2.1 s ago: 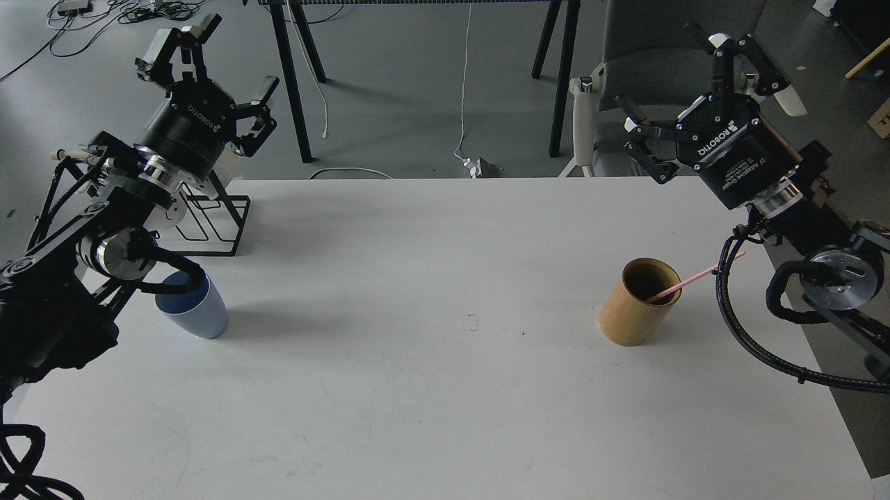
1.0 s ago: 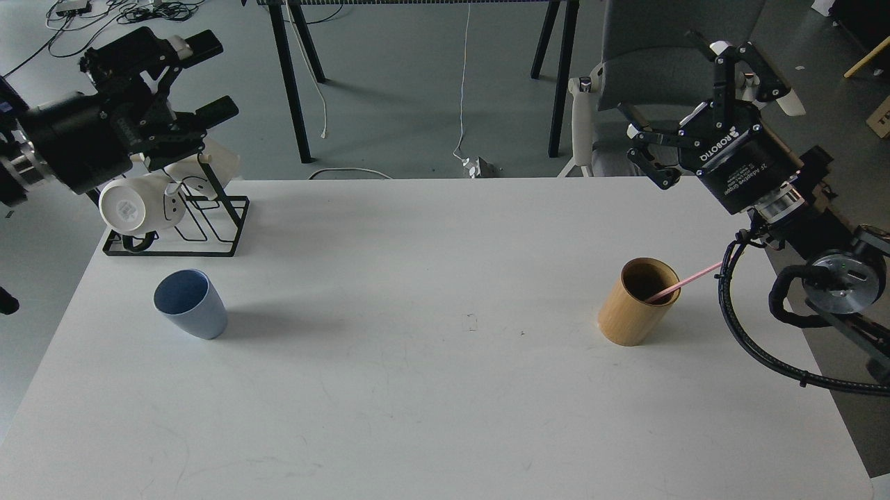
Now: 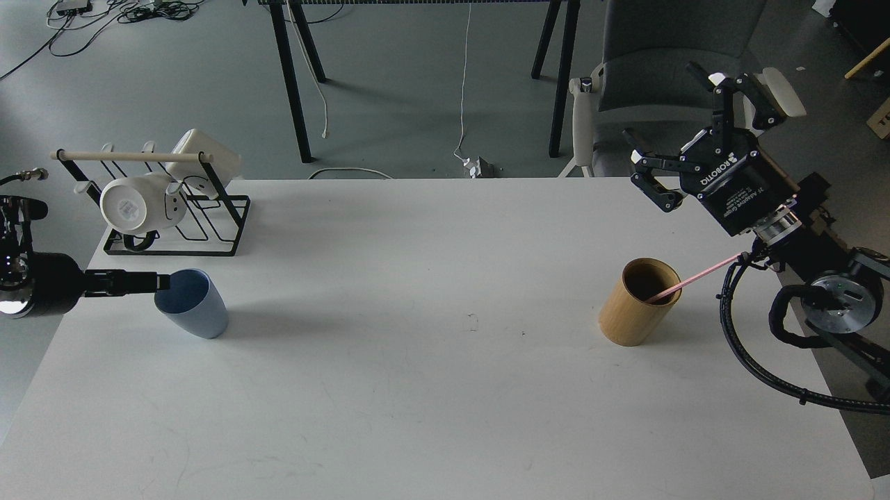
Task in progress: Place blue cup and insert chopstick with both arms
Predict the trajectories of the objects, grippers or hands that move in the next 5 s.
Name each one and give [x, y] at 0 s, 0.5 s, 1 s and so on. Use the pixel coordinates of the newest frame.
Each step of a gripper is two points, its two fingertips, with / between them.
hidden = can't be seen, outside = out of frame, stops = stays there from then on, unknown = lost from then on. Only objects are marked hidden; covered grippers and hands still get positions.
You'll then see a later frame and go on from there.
blue cup: [192, 303] [192, 303] [192, 303] [193, 302] [202, 297] [288, 258] [430, 261] [440, 286] [457, 306] stops
robot's left gripper: [161, 282]/[111, 284] [188, 280]/[151, 281] [180, 280]/[159, 280] [172, 287]/[163, 287] [170, 282]/[168, 282] [238, 246]/[236, 246] [414, 234]/[412, 233] [428, 258]/[426, 256] [448, 277]/[447, 275] [448, 282]/[442, 274] [450, 241]/[428, 231]
robot's right gripper: [688, 65]/[628, 126] [690, 71]/[630, 132] [690, 81]/[631, 141] [691, 87]/[633, 146] [691, 93]/[634, 151] [727, 63]/[662, 121] [786, 27]/[712, 84] [783, 40]/[711, 95] [786, 40]/[714, 96] [785, 42]/[714, 98] [805, 20]/[748, 86]

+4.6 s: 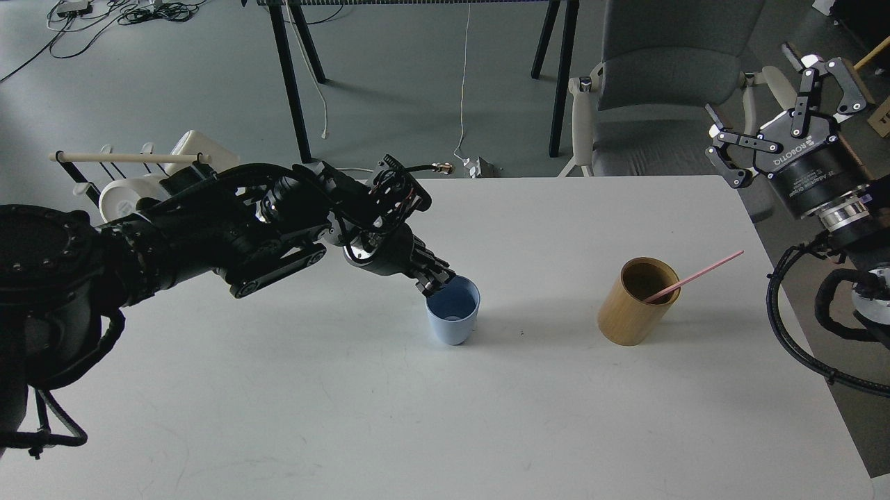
pink chopstick: [677, 286] [677, 286] [677, 286] [677, 286] [677, 286] [677, 286] [677, 286] [681, 284] [711, 256] [684, 195] [567, 179]
robot's left gripper: [450, 281]/[439, 266] [446, 198]/[424, 198] [373, 57]/[380, 91] [285, 51]/[308, 87] [286, 63]/[308, 98] [288, 67]/[310, 102] [286, 76]/[307, 111] [287, 77]/[309, 112] [288, 81]/[310, 116] [281, 103]/[301, 137] [272, 121]/[291, 154]
robot's right gripper: [784, 44]/[713, 99] [838, 3]/[794, 69] [825, 106]/[852, 127] [751, 202]/[779, 218] [711, 244]/[734, 255] [707, 246]/[724, 254] [684, 258]/[695, 263] [690, 260]/[693, 261] [734, 234]/[735, 234] [784, 120]/[784, 120] [569, 143]/[569, 143]

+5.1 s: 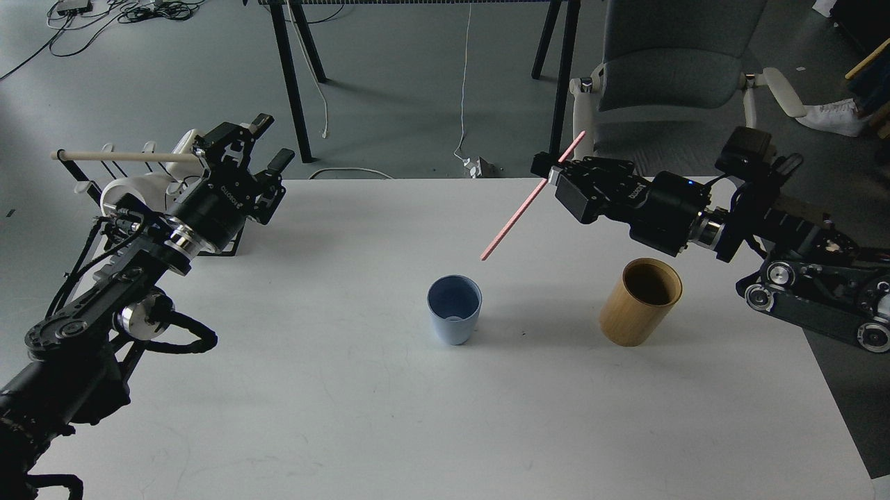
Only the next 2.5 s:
pink chopstick: [533, 196] [487, 229] [480, 258] [481, 270] [483, 282] [484, 290]
robot's left gripper: [272, 122]/[292, 155] [272, 130]/[291, 162] [271, 130]/[290, 162] [269, 128]/[289, 161] [253, 98]/[279, 132] [235, 75]/[274, 123]
robot's right gripper: [537, 161]/[537, 161] [481, 199]/[482, 198] [466, 237]/[481, 221] [473, 182]/[502, 171] outside/[605, 54] [606, 34]/[547, 102]

